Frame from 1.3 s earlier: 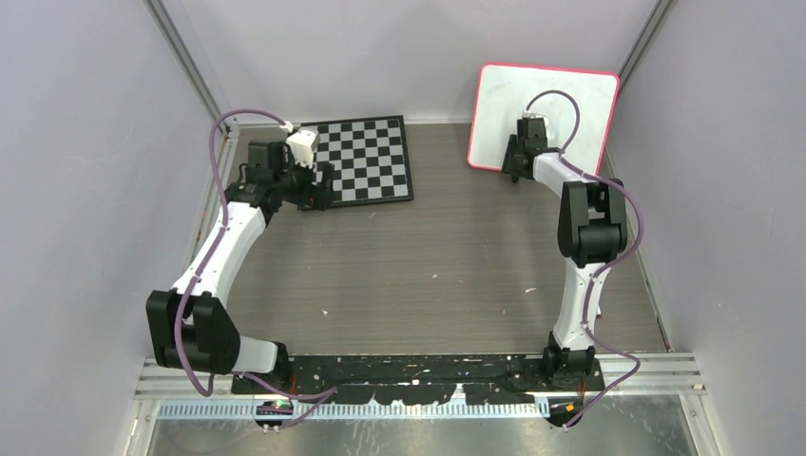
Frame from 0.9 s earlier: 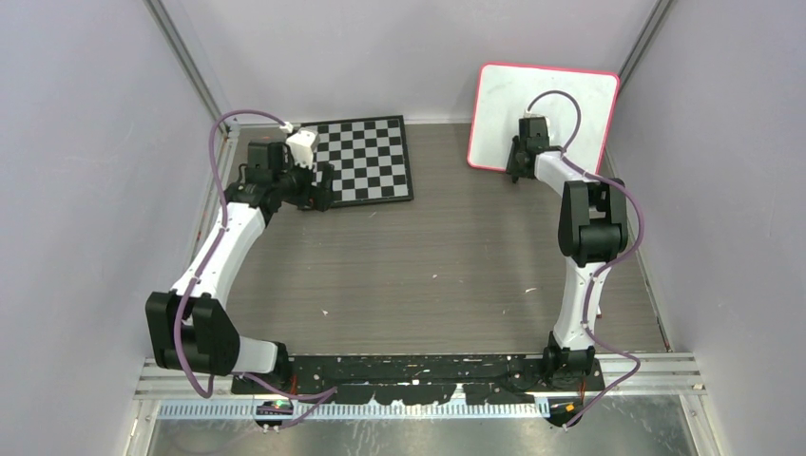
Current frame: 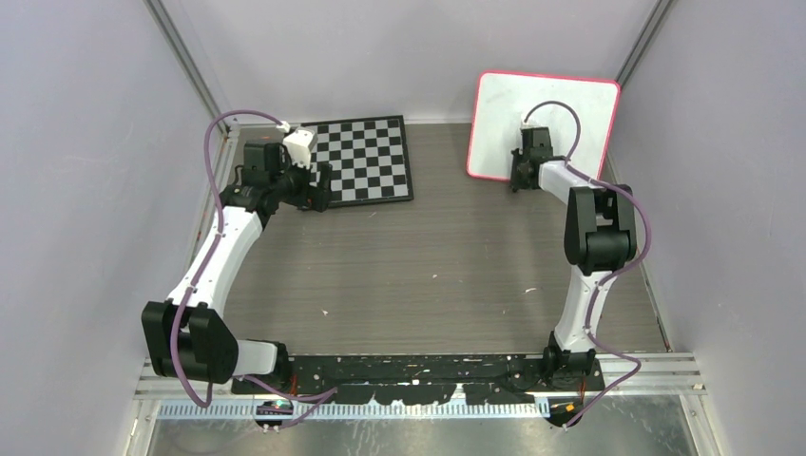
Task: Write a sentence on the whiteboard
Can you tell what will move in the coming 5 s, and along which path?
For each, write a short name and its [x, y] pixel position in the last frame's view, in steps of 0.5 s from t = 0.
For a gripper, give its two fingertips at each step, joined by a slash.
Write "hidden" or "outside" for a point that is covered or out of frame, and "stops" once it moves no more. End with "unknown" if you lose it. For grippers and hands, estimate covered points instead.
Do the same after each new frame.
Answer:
red-framed whiteboard: [543, 129] [507, 156] [472, 183] [437, 210] [424, 221] [418, 227] stops
white marker pen: hidden hidden hidden hidden hidden [591, 288] [591, 288] [591, 288] [590, 288] [587, 266] [534, 236]
red marker cap: hidden hidden hidden hidden hidden hidden [586, 270] hidden hidden [581, 246] [523, 215]
robot's left gripper: [298, 186]/[332, 196] [297, 186]/[331, 196] [289, 184]/[325, 190] [255, 171]/[292, 168] [259, 174]/[295, 170] [265, 176]/[300, 172] [269, 177]/[304, 173] [274, 180]/[308, 178] [276, 180]/[311, 179] [282, 184]/[316, 187] [322, 172]/[346, 195]
robot's right gripper: [513, 185]/[517, 185] [492, 212]/[496, 212] [464, 245]/[468, 244] [443, 274]/[447, 272] [430, 291]/[433, 289] [427, 302]/[442, 285] [516, 250]/[542, 242] [581, 286]/[605, 286] [583, 296]/[600, 296] [593, 288]/[593, 288] [525, 217]/[526, 217]

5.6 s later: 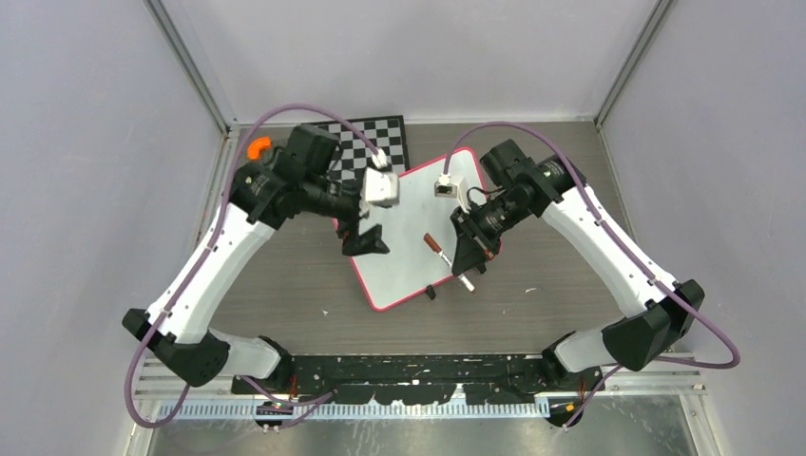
white marker pen: [450, 262] [443, 281] [441, 287] [440, 260] [437, 239] [438, 233] [443, 231] [445, 233] [444, 238] [454, 229] [470, 215]
red marker cap: [431, 242] [424, 261] hidden hidden [438, 241] [414, 238] [419, 237] [420, 240] [418, 243] hidden hidden
robot's left gripper: [392, 208]/[390, 250] [421, 238]/[405, 272] [429, 254]/[424, 262] [414, 262]/[412, 266] [410, 249]/[410, 253] [413, 246]/[414, 249] [423, 246]/[424, 249] [422, 250]/[422, 253] [420, 254]/[421, 257] [420, 251]/[421, 254] [366, 219]/[367, 221]
robot's right gripper: [456, 269]/[456, 269] [445, 288]/[445, 288] [442, 292]/[443, 292] [451, 248]/[464, 242] [453, 226]/[466, 219] [438, 233]/[444, 228] [435, 230]/[438, 228] [435, 233]/[436, 232] [435, 241]/[436, 240] [439, 237]/[439, 236] [477, 209]/[478, 208]

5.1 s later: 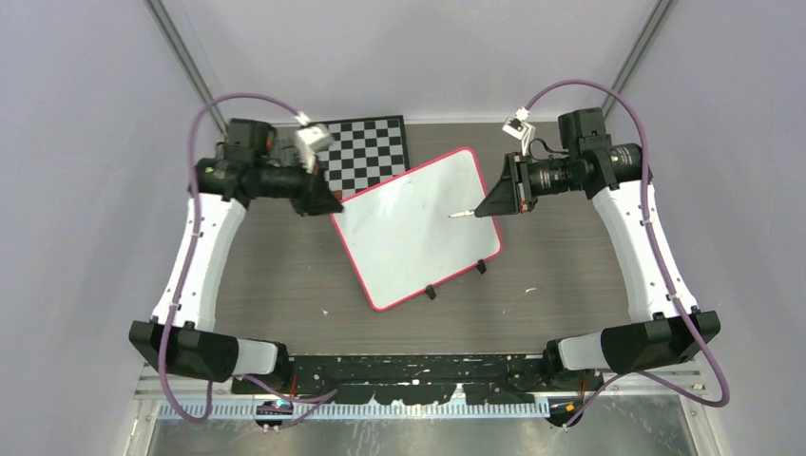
red-framed whiteboard: [416, 229] [416, 229] [416, 229] [416, 229] [416, 229] [416, 229] [416, 229] [416, 229] [421, 229] [427, 217] [435, 229]
white marker pen: [474, 212] [475, 227] [470, 236] [467, 241] stops
robot's left gripper: [341, 204]/[343, 206] [275, 255]/[277, 256] [272, 278]/[275, 279] [275, 278]/[280, 282] [276, 266]/[290, 275] [285, 167]/[303, 175] [355, 170]/[368, 177] [399, 194]/[405, 197] [412, 196]/[413, 196] [420, 188]/[420, 188] [428, 203]/[428, 203]
robot's right gripper: [477, 212]/[478, 211] [475, 228]/[476, 227] [470, 237]/[472, 237] [466, 241]/[468, 240] [466, 241]/[468, 241] [467, 241]/[469, 240] [468, 241]/[470, 240] stops

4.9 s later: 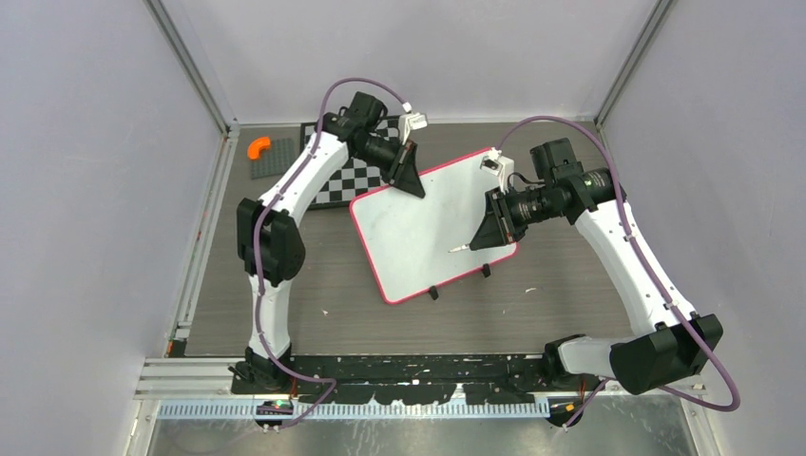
red-framed whiteboard: [433, 225] [439, 242] [442, 248] stops
white marker pen: [471, 246] [471, 246] [463, 253] [440, 248] [424, 243] [421, 247] [413, 240] [402, 230] [398, 232] [398, 237] [398, 243]
robot's left gripper: [426, 195]/[426, 196] [432, 214]/[433, 214] [423, 209]/[432, 213] [369, 215]/[380, 217] [375, 216]/[382, 217] [378, 214]/[382, 215] [379, 214]/[382, 215] stops
robot's right gripper: [472, 246]/[474, 245] [472, 246]/[474, 245] [466, 252]/[468, 250] [437, 240]/[439, 238] [420, 243]/[422, 241] [417, 249]/[418, 246] [406, 244]/[407, 241] [396, 234]/[398, 230] [390, 228]/[393, 225] [388, 225]/[390, 222] [392, 245]/[394, 242]

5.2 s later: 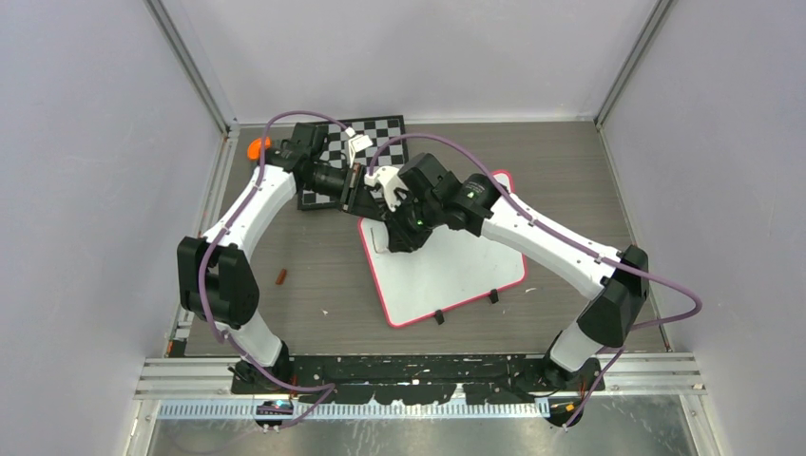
white marker pen: [399, 246] [399, 236] [398, 229] [399, 228] [400, 234] [401, 235] [404, 239] [399, 242] [405, 233] stops
robot's right gripper: [393, 247]/[395, 244] [386, 231]/[389, 228] [390, 226]/[393, 223] [398, 228]/[400, 225] [390, 237]/[393, 234] [395, 235]/[398, 232] [397, 242]/[400, 239] [391, 244]/[393, 241] [400, 236]/[402, 232] [402, 232]/[404, 229] [405, 243]/[408, 240]

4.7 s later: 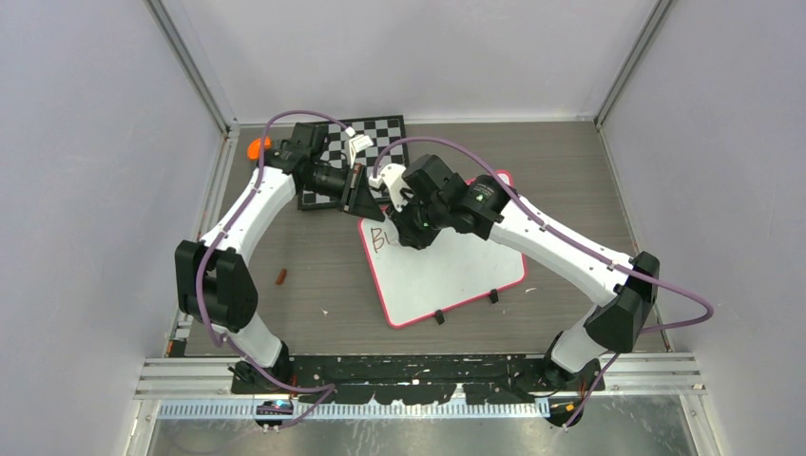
white marker pen: [411, 239] [411, 234] [414, 229] [415, 224] [416, 224] [418, 233] [417, 233] [413, 221] [412, 220] [425, 224] [436, 230]
robot's right gripper: [405, 240]/[407, 237] [403, 239]/[406, 236] [405, 232]/[408, 229] [405, 229]/[408, 226] [408, 225]/[411, 222] [410, 231]/[412, 228] [410, 237]/[412, 234] [405, 222]/[407, 219] [406, 222]/[409, 219] [418, 229]/[420, 226] [433, 237]/[435, 235]

